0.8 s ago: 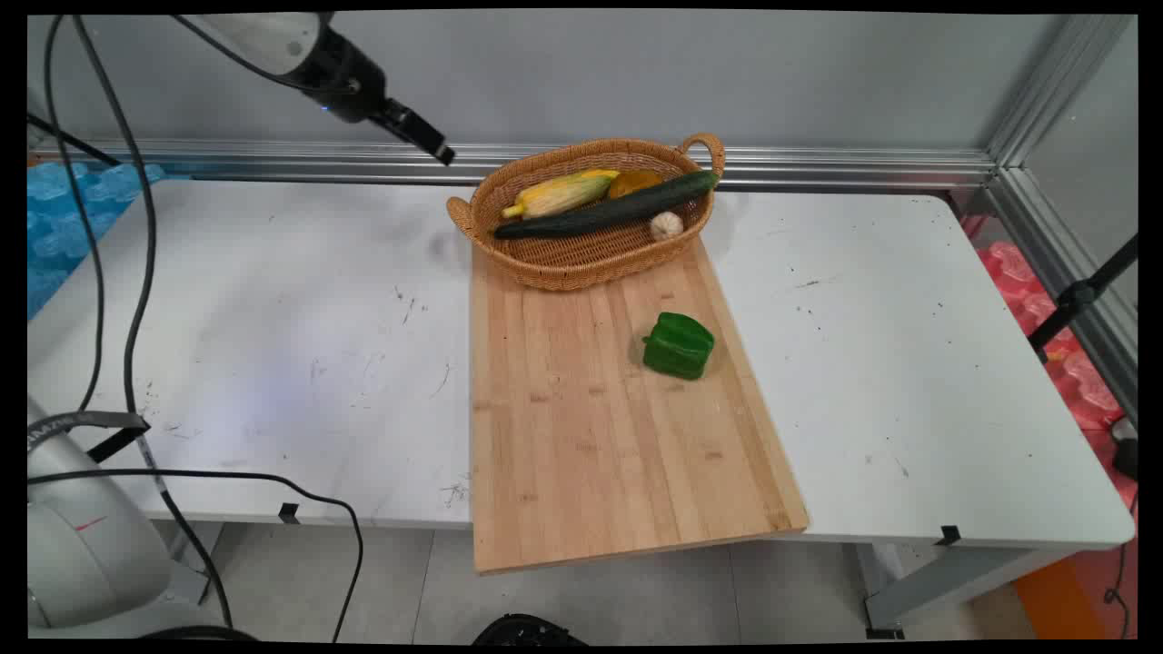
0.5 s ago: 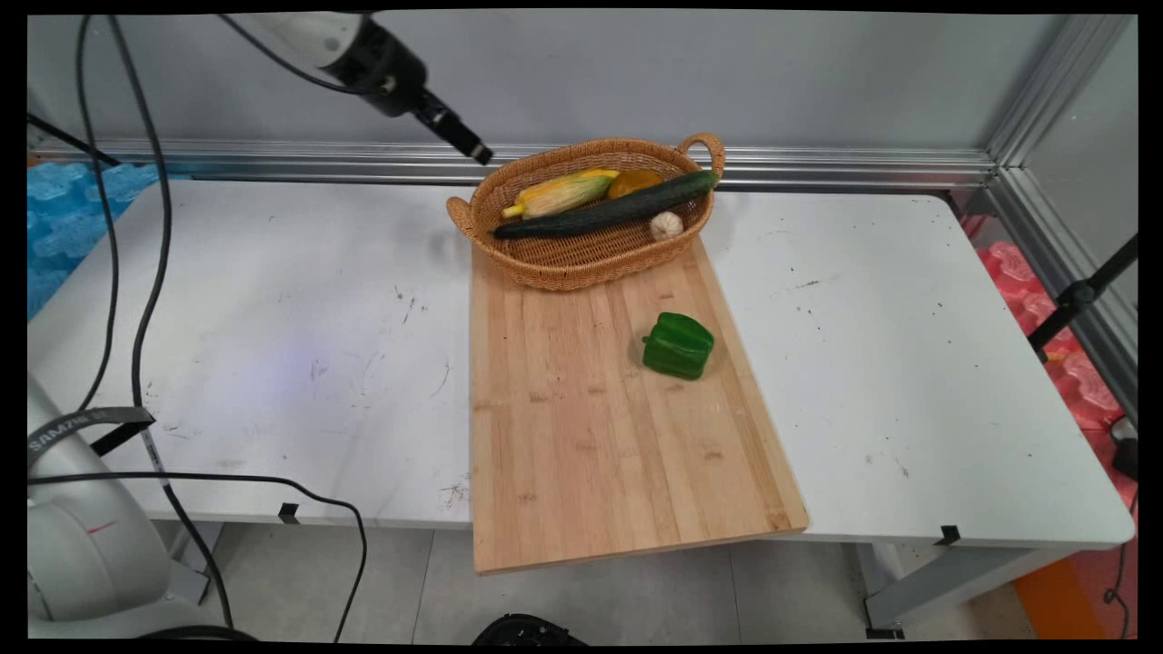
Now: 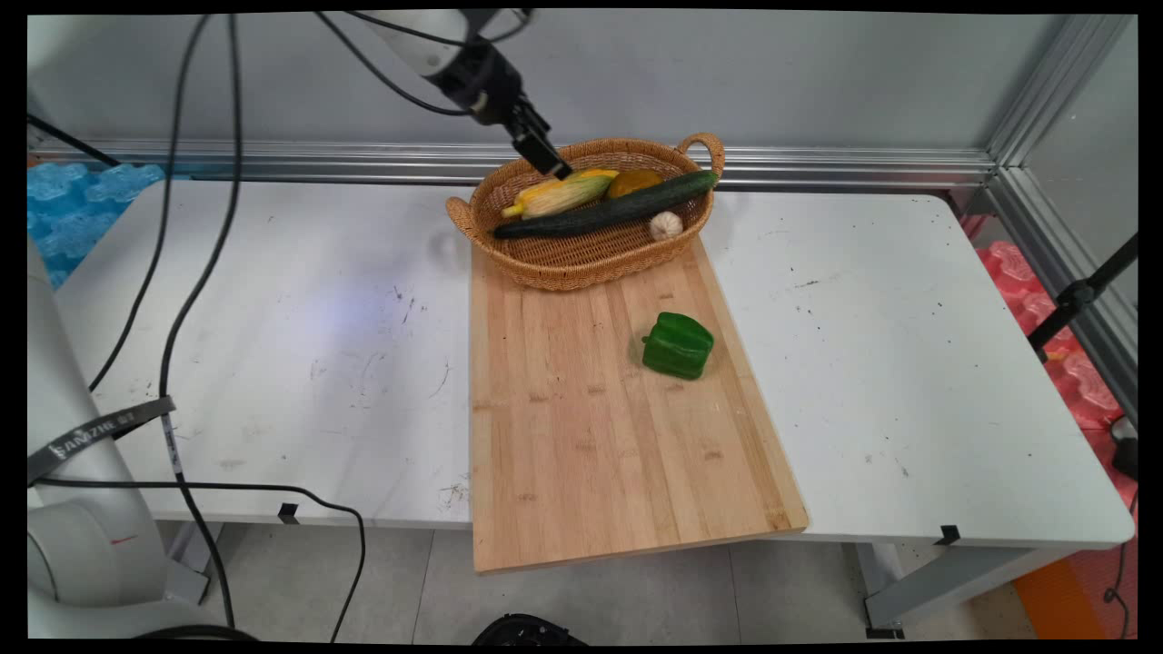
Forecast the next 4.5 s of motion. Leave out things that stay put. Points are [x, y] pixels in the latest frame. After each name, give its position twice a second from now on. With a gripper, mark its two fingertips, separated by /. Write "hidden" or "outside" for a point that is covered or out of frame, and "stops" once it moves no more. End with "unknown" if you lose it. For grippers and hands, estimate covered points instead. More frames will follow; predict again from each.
long dark green cucumber: [614, 209] [614, 209] [614, 209] [614, 210] [621, 194] [638, 175] [657, 170] [667, 199] [662, 275] [653, 355]
black robot gripper: [561, 178]/[565, 167] [577, 200]/[578, 183] [593, 221]/[591, 199] [602, 230]/[599, 208] [612, 212]/[607, 193] [626, 195]/[621, 176] [640, 194]/[634, 173] [643, 224]/[638, 200] [633, 299]/[631, 272] [629, 375]/[628, 346]

